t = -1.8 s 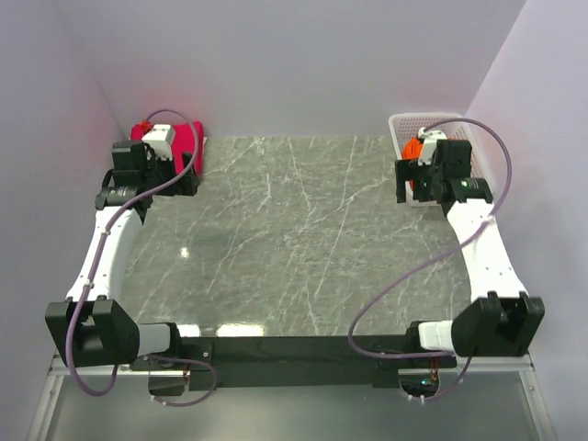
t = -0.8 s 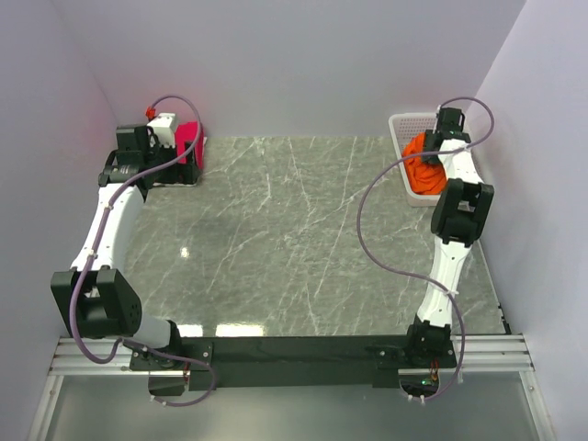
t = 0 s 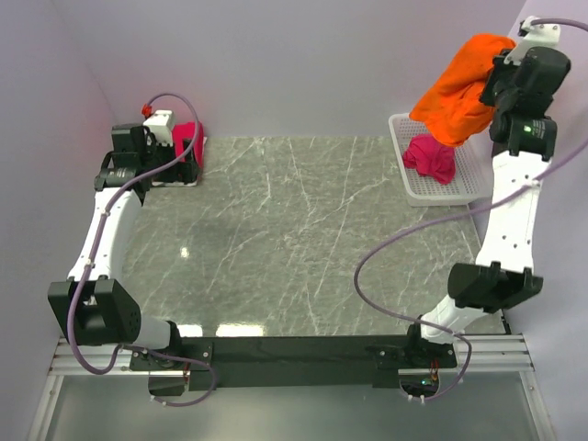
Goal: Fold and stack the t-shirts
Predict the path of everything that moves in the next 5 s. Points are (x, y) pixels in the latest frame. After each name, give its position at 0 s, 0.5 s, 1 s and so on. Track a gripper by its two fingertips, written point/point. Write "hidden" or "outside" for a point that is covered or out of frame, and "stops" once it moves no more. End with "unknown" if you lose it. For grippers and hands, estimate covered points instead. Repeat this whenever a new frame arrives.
orange t-shirt: (464, 90) (375, 194) (308, 267) (307, 267) (306, 264) (304, 261) (304, 261) (304, 261) (304, 261) (298, 262) (289, 265)
robot's left gripper: (169, 167)/(199, 169) (173, 164)/(203, 166) (181, 177)/(205, 179) (273, 248)/(279, 273) (309, 269)/(305, 299) (326, 275)/(323, 304) (317, 268)/(316, 293) (317, 268)/(315, 289) (318, 280)/(311, 298) (293, 269)/(293, 269) (225, 262)/(225, 262)
robot's right gripper: (491, 76)/(495, 77) (382, 143)/(386, 140) (314, 239)/(326, 211) (342, 263)/(357, 258) (337, 270)/(337, 270) (322, 265)/(322, 265) (308, 265)/(308, 265) (307, 269)/(307, 269) (304, 275)/(304, 275) (301, 246)/(304, 252) (329, 250)/(342, 249)

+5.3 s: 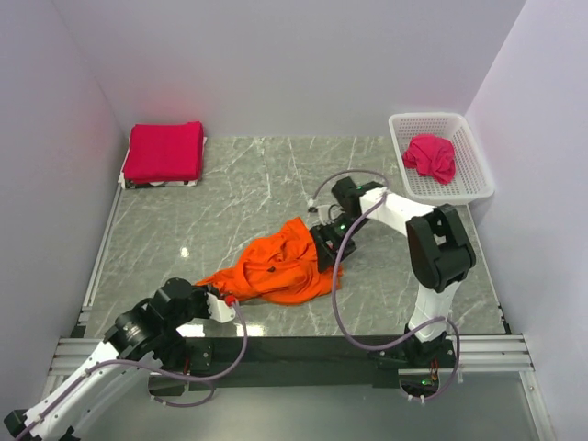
orange t-shirt: (282, 267) (292, 247) (278, 240) (249, 263) (249, 263) (249, 263) (254, 261) (268, 257) (273, 258) (272, 261) (270, 267)
robot's left gripper: (210, 286)/(210, 286) (213, 249)/(213, 249) (220, 136)/(220, 136) (161, 177)/(171, 180) (183, 207)/(194, 211) (184, 205)/(198, 210) (188, 205)/(191, 206) (164, 203)/(170, 204) (229, 197)/(242, 205) (225, 225)/(225, 225) (170, 271)/(170, 271)
robot's right gripper: (320, 271)/(331, 265) (341, 234)/(341, 234) (309, 263)/(309, 263) (274, 269)/(282, 250) (285, 228)/(303, 220) (285, 212)/(303, 205) (307, 214)/(307, 214) (349, 217)/(349, 217) (352, 218)/(352, 218) (363, 218)/(363, 218) (369, 230)/(369, 230)

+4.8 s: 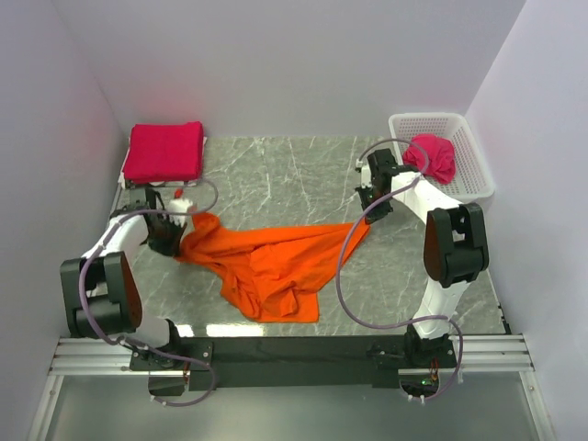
orange t-shirt: (272, 264) (265, 272) (264, 274) (264, 274) (264, 274) (264, 274) (264, 273) (276, 240) (287, 189) (285, 185) (292, 225)
robot's left gripper: (178, 255)/(178, 255) (151, 255)/(164, 258) (187, 215)/(206, 215) (195, 220)/(222, 214) (187, 216)/(214, 208) (203, 222)/(226, 216) (215, 213)/(215, 213) (197, 170)/(197, 170) (167, 126)/(167, 126) (138, 147)/(138, 147) (114, 130)/(114, 130)
robot's right gripper: (368, 222)/(368, 222) (367, 237)/(367, 237) (363, 241)/(363, 241) (363, 241)/(363, 241) (363, 244)/(363, 244) (364, 245)/(364, 245) (367, 243)/(367, 243) (380, 206)/(380, 206) (407, 144)/(407, 144) (459, 153)/(459, 153) (467, 148)/(467, 148)

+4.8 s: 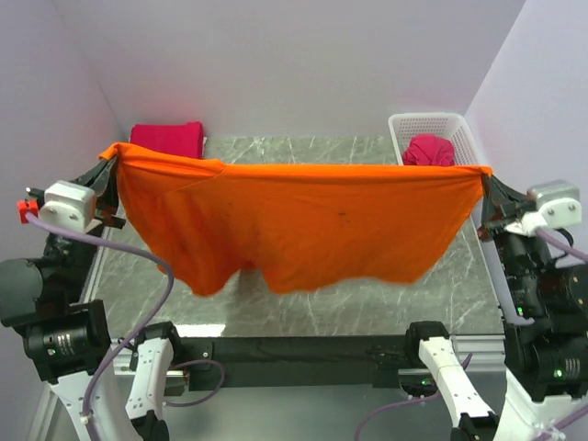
orange t-shirt: (294, 219) (289, 238) (283, 238) (282, 239) (282, 239) (275, 231) (272, 228) stops
robot's left gripper: (112, 152)/(112, 152) (169, 140)/(169, 140) (225, 135)/(228, 137) (199, 148)/(212, 152) (202, 225)/(206, 226) (194, 233)/(197, 234) (187, 228)/(193, 229) stops
robot's right gripper: (483, 164)/(483, 164) (408, 162)/(408, 162) (380, 166)/(386, 164) (375, 175)/(391, 170) (376, 243)/(380, 242) (373, 236)/(376, 235) (376, 236)/(392, 231) (374, 270)/(391, 270) (372, 245)/(373, 246) (359, 246)/(369, 246) (352, 229)/(362, 227)

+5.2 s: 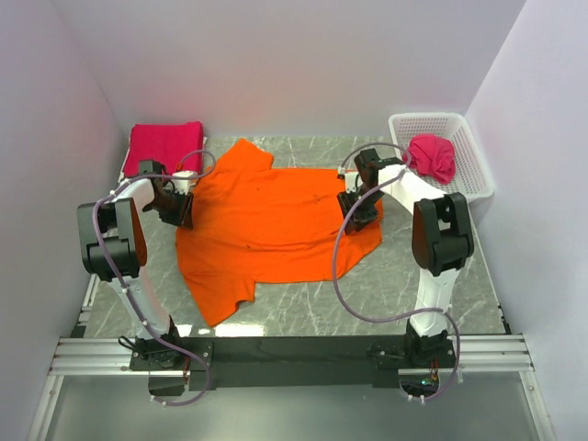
orange t-shirt: (271, 228) (271, 228) (272, 229) (273, 232) (269, 236) (269, 236) (274, 243) (274, 244) (276, 251) stops
robot's left gripper: (187, 227)/(193, 228) (186, 227)/(192, 228) (184, 227)/(188, 228) (183, 231)/(187, 232) (175, 240)/(182, 244) (191, 279)/(193, 282) (184, 275)/(187, 281) (196, 218)/(201, 222) (194, 247)/(199, 251) (196, 178)/(205, 184) (204, 168)/(215, 172)
robot's right gripper: (346, 233)/(356, 230) (355, 247)/(355, 247) (384, 266)/(384, 266) (395, 287)/(395, 287) (392, 269)/(399, 265) (374, 275)/(379, 273) (380, 271)/(388, 266) (364, 238)/(370, 234) (367, 256)/(374, 252) (367, 186)/(378, 182) (364, 182)/(376, 181)

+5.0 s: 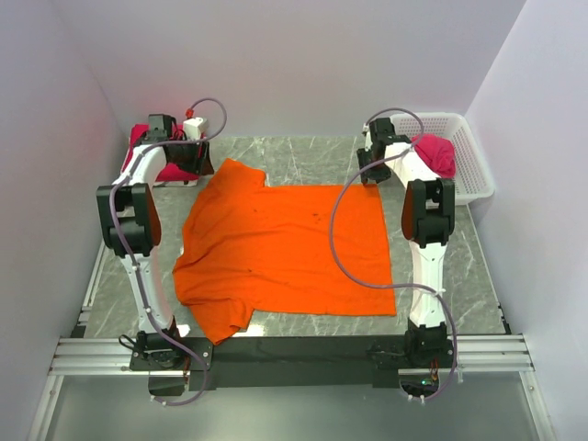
orange t-shirt: (276, 251) (276, 251) (276, 251) (276, 250) (275, 247) (275, 244) (275, 250) (275, 260) (275, 264) stops
robot's left gripper: (204, 168)/(215, 172) (215, 171)/(227, 174) (223, 163)/(236, 168) (230, 160)/(230, 160) (228, 146)/(228, 146) (217, 153)/(217, 153) (209, 170)/(209, 170) (208, 207)/(208, 207) (211, 243)/(211, 243) (209, 250)/(209, 250) (205, 241)/(211, 250)
robot's right gripper: (364, 182)/(376, 181) (366, 186)/(375, 185) (370, 184)/(370, 184) (369, 184)/(369, 184) (370, 181)/(370, 181) (374, 175)/(374, 175) (374, 184)/(374, 184) (377, 196)/(377, 196) (375, 211)/(375, 211) (375, 225)/(375, 225) (375, 223)/(381, 220)

